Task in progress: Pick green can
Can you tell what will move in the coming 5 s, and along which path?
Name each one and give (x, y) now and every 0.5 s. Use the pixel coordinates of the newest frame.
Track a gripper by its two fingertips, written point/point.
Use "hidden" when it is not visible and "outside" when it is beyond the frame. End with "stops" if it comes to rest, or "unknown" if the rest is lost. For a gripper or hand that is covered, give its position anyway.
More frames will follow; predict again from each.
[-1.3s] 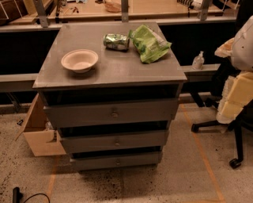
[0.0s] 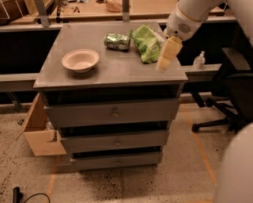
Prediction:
green can: (117, 42) (116, 42) (116, 42) (116, 42) (116, 42) (116, 42) (116, 42) (116, 42) (116, 42) (112, 42) (106, 43)
robot gripper: (160, 70)/(165, 33) (141, 55)/(148, 28) (131, 48)/(139, 25) (126, 46)/(134, 24) (116, 44)/(124, 24) (109, 47)/(117, 28) (106, 49)/(115, 30) (106, 49)/(114, 31) (105, 53)/(113, 34) (104, 57)/(112, 38) (106, 57)/(111, 45)

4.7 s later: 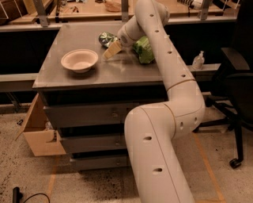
green can: (111, 42) (106, 44) (106, 44) (106, 44) (106, 44) (106, 44) (103, 41) (98, 38) (94, 38) (95, 36) (102, 34)
robot gripper: (104, 58)/(112, 40) (106, 56)/(111, 45) (103, 55)/(109, 42) (99, 52)/(107, 37) (96, 45)/(105, 32) (93, 41)/(103, 30) (96, 44)/(103, 32) (99, 45)/(101, 32) (96, 43)/(96, 32) (97, 41)/(97, 29) (104, 39)/(103, 27)

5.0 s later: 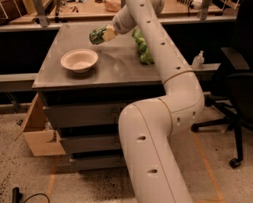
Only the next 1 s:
green can: (102, 34) (109, 27) (116, 19)
robot gripper: (104, 39)/(103, 27) (113, 33)/(111, 20) (121, 26)/(119, 12)

